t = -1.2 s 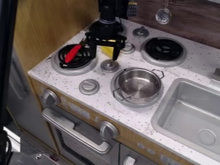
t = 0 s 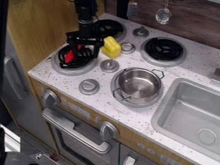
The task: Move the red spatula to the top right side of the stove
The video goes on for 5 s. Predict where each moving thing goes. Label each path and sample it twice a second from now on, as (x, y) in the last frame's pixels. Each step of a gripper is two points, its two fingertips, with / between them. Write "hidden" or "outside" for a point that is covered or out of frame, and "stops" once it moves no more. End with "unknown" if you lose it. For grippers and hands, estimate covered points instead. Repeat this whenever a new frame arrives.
red-handled spatula fork: (75, 50) (76, 51) (77, 51) (77, 51) (78, 51) (77, 51) (72, 50) (70, 50) (74, 50) (79, 50) (82, 51)
black robot gripper: (75, 56)/(95, 58) (64, 51)/(84, 54) (57, 50)/(78, 52) (58, 52)/(78, 55) (58, 55)/(78, 57) (61, 60)/(79, 61) (62, 59)/(75, 61) (62, 59)/(73, 60) (70, 56)/(81, 57) (82, 52)/(92, 53) (76, 51)/(91, 53)

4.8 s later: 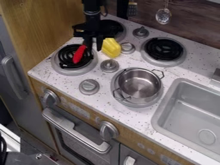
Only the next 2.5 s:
red-handled spatula fork: (82, 51) (82, 51) (82, 51) (82, 51) (98, 38) (127, 38)
black robot gripper: (88, 50)/(99, 51) (73, 55)/(90, 57) (71, 59)/(89, 61) (75, 58)/(88, 60) (91, 45)/(104, 46) (119, 45)/(132, 47)

